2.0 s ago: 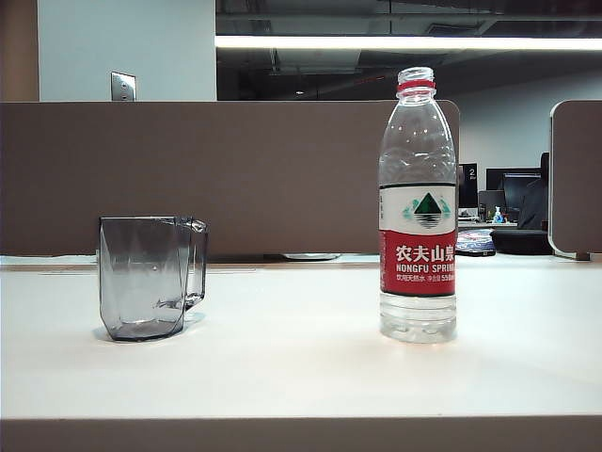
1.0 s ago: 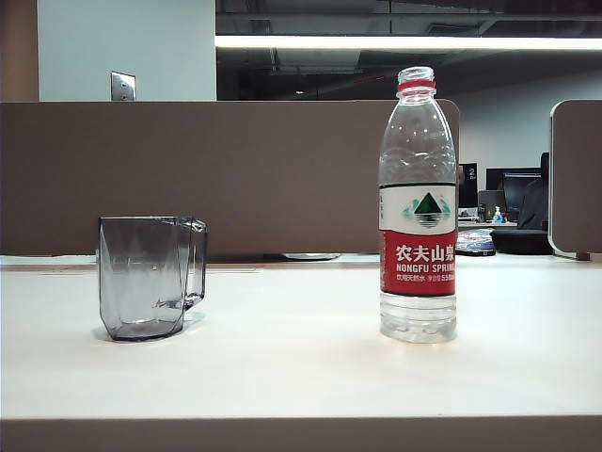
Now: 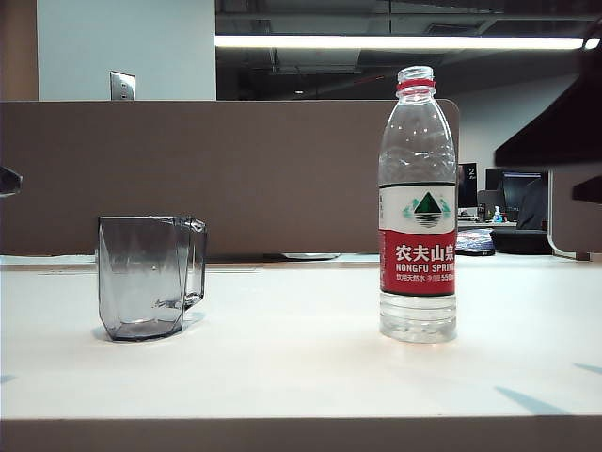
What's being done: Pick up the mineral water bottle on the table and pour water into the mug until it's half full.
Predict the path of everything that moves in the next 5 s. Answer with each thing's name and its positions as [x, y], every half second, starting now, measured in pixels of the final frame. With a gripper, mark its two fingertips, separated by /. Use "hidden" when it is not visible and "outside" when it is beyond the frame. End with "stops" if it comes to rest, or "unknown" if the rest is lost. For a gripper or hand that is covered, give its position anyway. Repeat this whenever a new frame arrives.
clear water bottle with red label: [418, 205] [418, 205] [418, 205] [418, 205] [420, 205] [420, 205] [354, 204] [309, 205] [278, 217] [274, 197] [277, 202]
robot's left gripper: [12, 183]/[12, 183] [12, 183]/[12, 183] [12, 183]/[12, 183] [12, 183]/[12, 183] [12, 183]/[12, 183] [12, 183]/[12, 183] [12, 183]/[12, 183] outside outside outside outside
robot's right gripper: [506, 149]/[587, 181] [422, 189]/[503, 193] [378, 212]/[454, 214] [368, 226]/[444, 227] [384, 223]/[433, 224] [387, 223]/[431, 224] [326, 229]/[364, 217] [290, 234]/[321, 215] [270, 251]/[294, 223] [276, 228]/[295, 198] [282, 243]/[295, 208]

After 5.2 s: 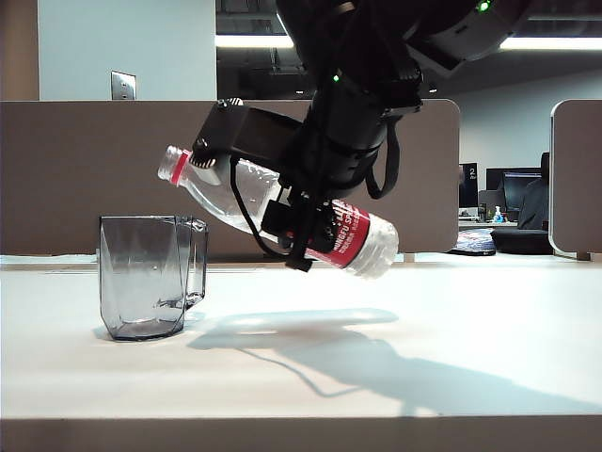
clear water bottle with red label: [278, 208] [281, 198] [281, 199] [282, 200] [282, 198] [279, 190] [278, 181] stops
robot's right gripper: [286, 243]/[296, 207] [292, 230]/[298, 193] [293, 229]/[296, 192] [298, 229]/[297, 191] [298, 224]/[296, 186] [296, 217]/[292, 178] [293, 205]/[289, 166] [295, 205]/[290, 167] stops

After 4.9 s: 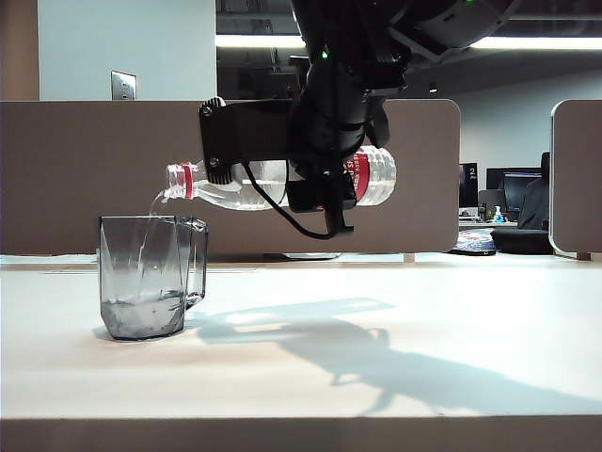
clear water bottle with red label: [281, 179] [281, 179] [281, 179] [281, 178] [281, 178] [279, 177] [280, 171] [287, 173] [290, 186] [321, 195] [329, 200]
robot's right gripper: [300, 204]/[293, 166] [300, 204]/[293, 166] [300, 204]/[293, 166] [300, 204]/[292, 166] [299, 203]/[292, 165] [295, 203]/[290, 165] [288, 202]/[296, 167] [278, 197]/[307, 181] [272, 213]/[306, 211] [300, 210]/[334, 214] [300, 221]/[333, 224]

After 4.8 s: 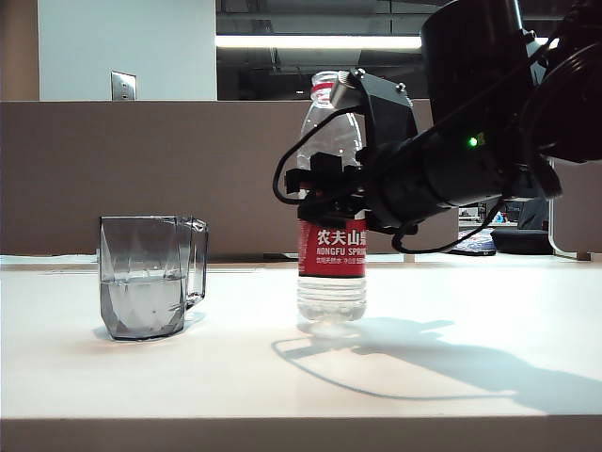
robot's right gripper: [303, 212]/[336, 216] [294, 220]/[336, 224] [275, 217]/[338, 224] [306, 209]/[375, 218] [361, 109]/[433, 144] [467, 32]/[467, 32] outside outside outside outside outside

